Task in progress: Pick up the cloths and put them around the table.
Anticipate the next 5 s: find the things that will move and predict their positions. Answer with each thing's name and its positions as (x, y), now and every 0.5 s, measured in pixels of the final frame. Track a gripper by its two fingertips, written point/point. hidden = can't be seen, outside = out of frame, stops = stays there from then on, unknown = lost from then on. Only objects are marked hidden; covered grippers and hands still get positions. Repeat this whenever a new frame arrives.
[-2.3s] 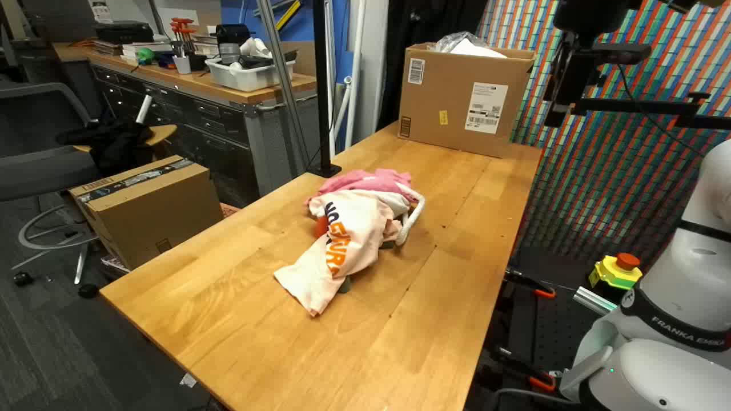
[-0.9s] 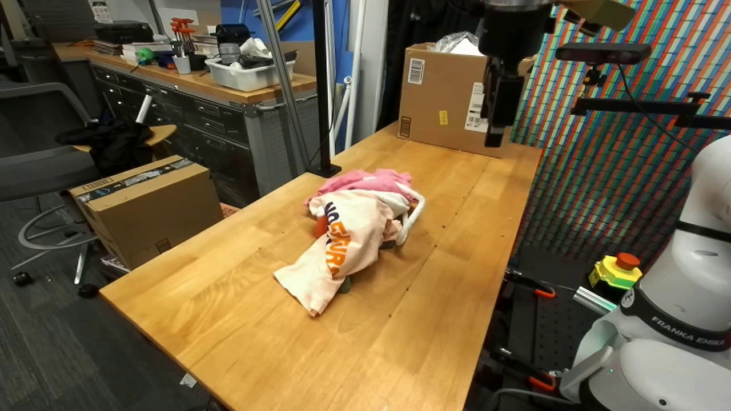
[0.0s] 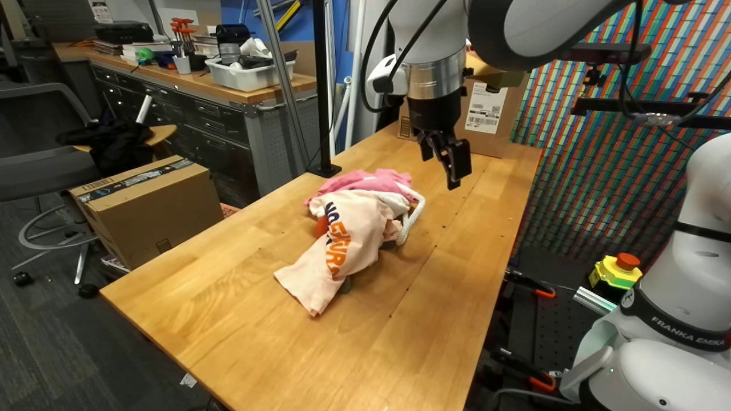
white rope: (410, 211) (410, 211) (410, 211) (410, 211) (410, 211) (410, 211) (410, 204) (409, 196) (443, 165) (480, 132) (512, 104)
gripper: (428, 157)/(452, 184) (413, 159)/(442, 184) (400, 177)/(430, 200) (405, 202)/(436, 221) (408, 206)/(438, 226) (413, 212)/(430, 224) (421, 215)/(424, 217) (428, 189)/(431, 191) (461, 119)/(463, 122) (501, 74)/(502, 78) (532, 77)/(531, 79)

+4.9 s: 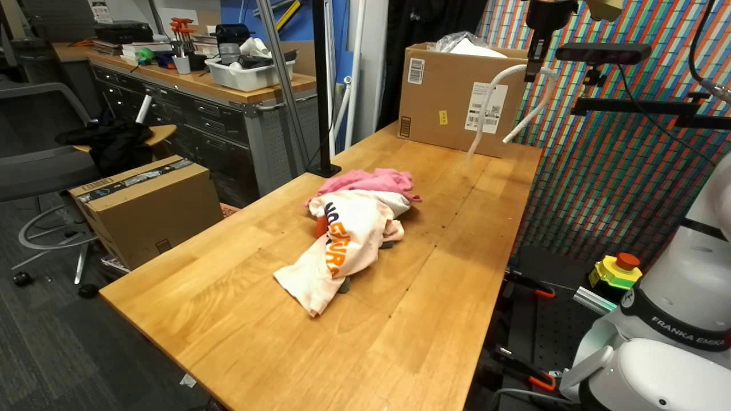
white rope: (512, 104) (511, 106) (506, 118) (489, 170) (487, 179) stops
gripper: (530, 76)/(529, 79) (526, 79)/(524, 81) (524, 81)/(519, 84) (515, 77)/(496, 94) (459, 91)/(443, 118) (407, 118)/(402, 146) (375, 150)/(381, 176) (371, 167)/(381, 191) (373, 163)/(383, 187) (375, 170)/(381, 184) (378, 178)/(379, 179)

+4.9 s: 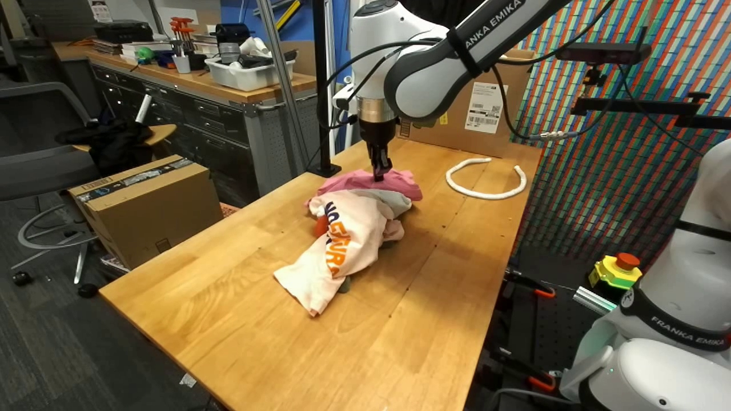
pink cloth: (370, 185) (371, 172) (371, 156) (375, 133) (397, 120) (398, 132) (398, 144) stops
gripper: (378, 177)/(379, 180) (380, 169)/(380, 169) (386, 120)/(386, 121) (395, 76)/(395, 76) (410, 55)/(410, 56) (421, 51)/(420, 51) (421, 53)/(416, 60) (417, 60)/(400, 82) (403, 88)/(384, 116) (382, 127)/(369, 157) (362, 168)/(360, 200)

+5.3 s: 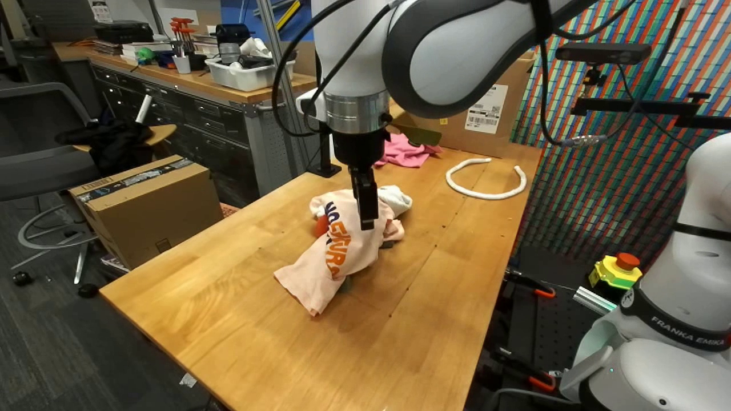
peach printed shirt: (340, 245) (340, 245) (340, 245) (340, 245) (340, 245) (341, 242) (340, 227) (336, 206) (314, 187) (291, 168) (271, 171)
gripper: (359, 193)/(367, 225) (360, 209)/(377, 239) (351, 201)/(369, 232) (350, 196)/(367, 227) (353, 204)/(364, 225) (357, 211)/(359, 215) (348, 183)/(349, 185) (343, 152)/(344, 155) (322, 124)/(323, 128) (299, 101)/(301, 104) (261, 113)/(262, 116)

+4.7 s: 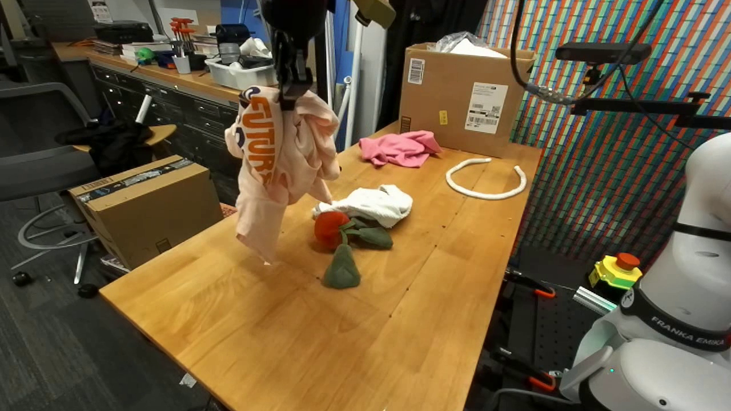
peach printed shirt: (280, 160) (264, 180) (248, 200) (222, 205) (203, 212) (198, 236) (203, 265) stops
gripper: (284, 103)/(285, 106) (240, 123)/(241, 126) (240, 145)/(242, 148) (214, 147)/(216, 150) (189, 144)/(191, 147) (183, 149)/(190, 166) (195, 132)/(212, 166) (248, 134)/(261, 164) (304, 155)/(317, 180) (350, 174)/(378, 190) (372, 191)/(412, 197)

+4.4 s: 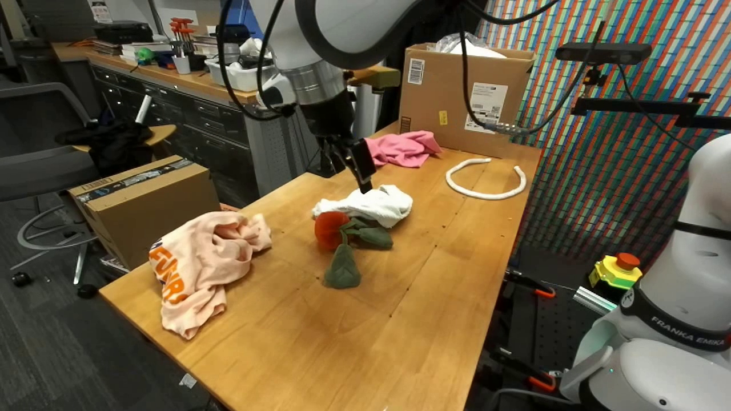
white cloth: (369, 205) (369, 205) (369, 205) (369, 205) (369, 205) (369, 205) (369, 205) (369, 204) (370, 203) (373, 197) (378, 190)
gripper: (342, 170)/(366, 189) (371, 188)/(410, 195) (356, 193)/(396, 202) (334, 189)/(374, 201) (334, 194)/(370, 205) (345, 192)/(377, 203) (351, 195)/(381, 206) (357, 206)/(382, 215) (368, 210)/(375, 213) (377, 195)/(378, 195) (378, 183)/(379, 184)

